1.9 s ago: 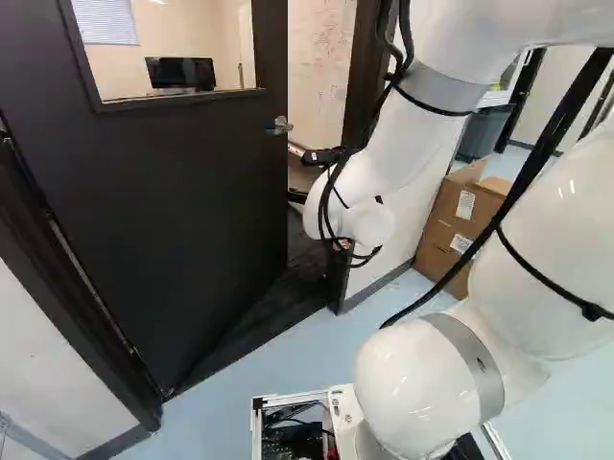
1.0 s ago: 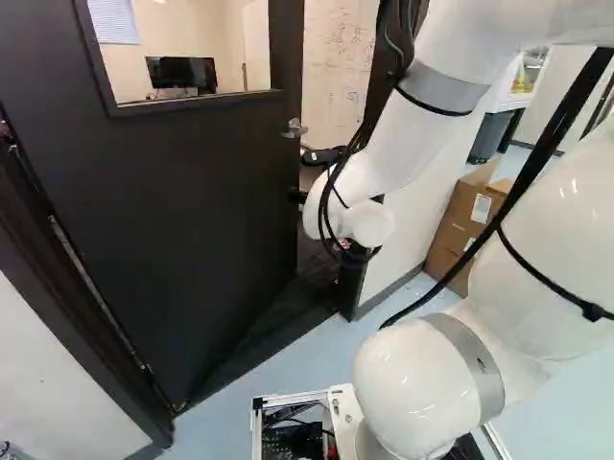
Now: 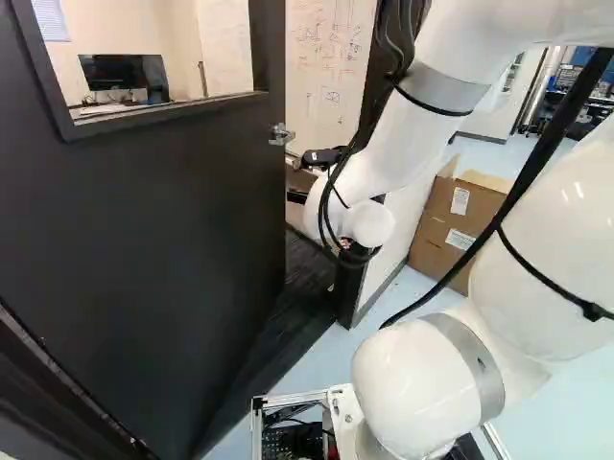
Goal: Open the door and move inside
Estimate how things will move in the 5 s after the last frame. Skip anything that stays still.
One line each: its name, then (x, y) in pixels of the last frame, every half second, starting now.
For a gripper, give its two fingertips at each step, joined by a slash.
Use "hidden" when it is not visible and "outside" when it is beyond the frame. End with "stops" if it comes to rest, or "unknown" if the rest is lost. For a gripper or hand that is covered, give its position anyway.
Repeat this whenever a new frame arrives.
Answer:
dark door with window: (158, 190) (166, 195) (170, 198) (171, 198) (171, 198) (171, 198) (171, 198) (170, 198) (166, 198) (161, 199) (153, 199)
robot's right gripper: (294, 189)/(333, 186) (294, 189)/(333, 186) (294, 189)/(333, 186) (293, 188)/(332, 186) (286, 188)/(325, 185) (279, 187)/(319, 185) (272, 187)/(312, 185) (264, 187)/(304, 186) (255, 187)/(295, 186) (242, 188)/(283, 187) (227, 190)/(269, 186)

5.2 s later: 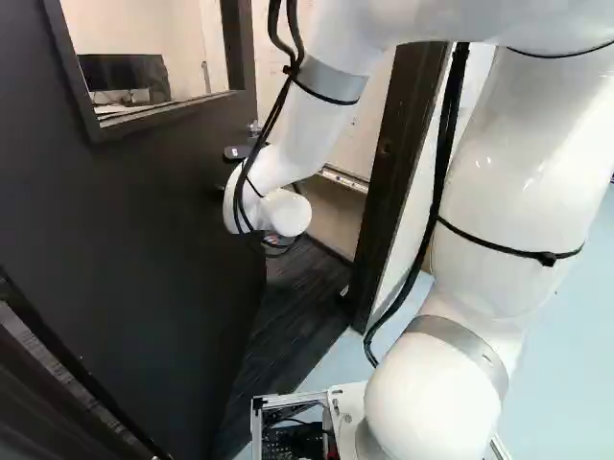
dark door with window: (150, 199) (140, 200) (130, 201) (121, 202) (111, 203) (99, 206) (86, 208) (72, 213) (63, 216) (58, 218) (58, 218)
robot's right gripper: (221, 190)/(263, 186) (204, 191)/(247, 186) (187, 193)/(231, 186) (170, 196)/(215, 187) (152, 201)/(200, 189) (133, 208)/(182, 192) (113, 215)/(164, 195) (94, 222)/(147, 199) (85, 223)/(140, 199) (79, 223)/(134, 199) (86, 222)/(140, 199)

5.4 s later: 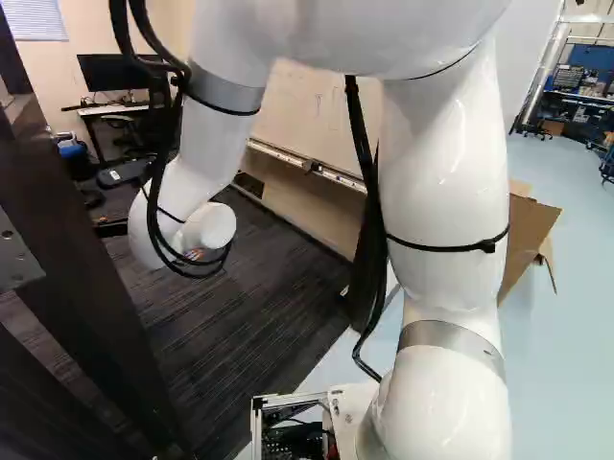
dark door with window: (58, 218) (58, 218) (58, 218) (58, 218) (58, 218) (58, 218) (58, 218) (58, 218) (60, 217) (66, 215) (79, 213)
robot's right gripper: (104, 219)/(157, 198) (116, 217)/(167, 197) (142, 209)/(190, 192) (185, 200)/(228, 186) (238, 195)/(278, 186) (279, 198)/(319, 192) (304, 204)/(345, 200) (316, 208)/(357, 206) stops

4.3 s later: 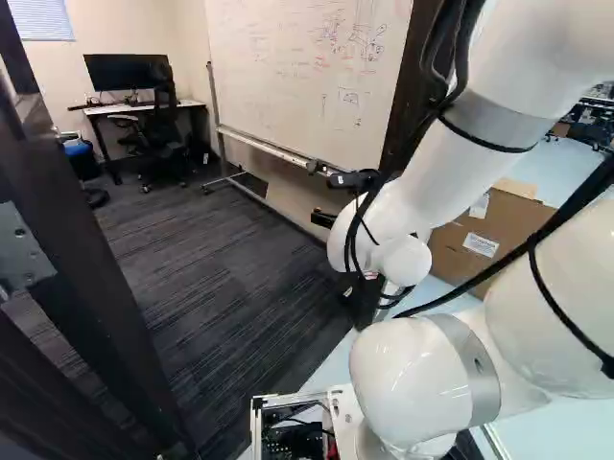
dark door with window: (63, 216) (70, 215) (92, 211) (111, 210) (124, 210) (129, 212) (137, 216) (141, 222) (134, 229) (122, 237) (114, 241)

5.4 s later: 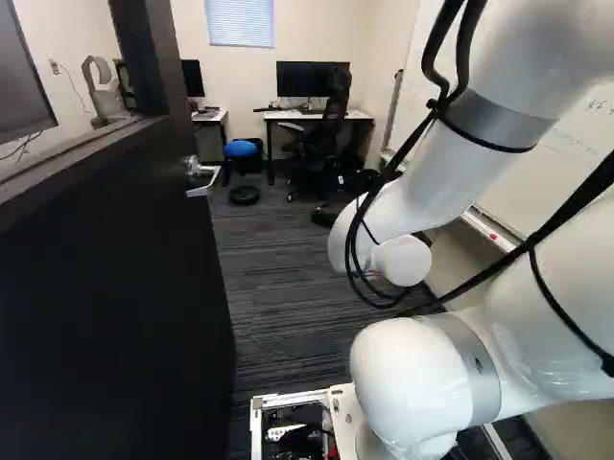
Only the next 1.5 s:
dark door with window: (107, 244) (96, 251) (83, 261) (70, 275)

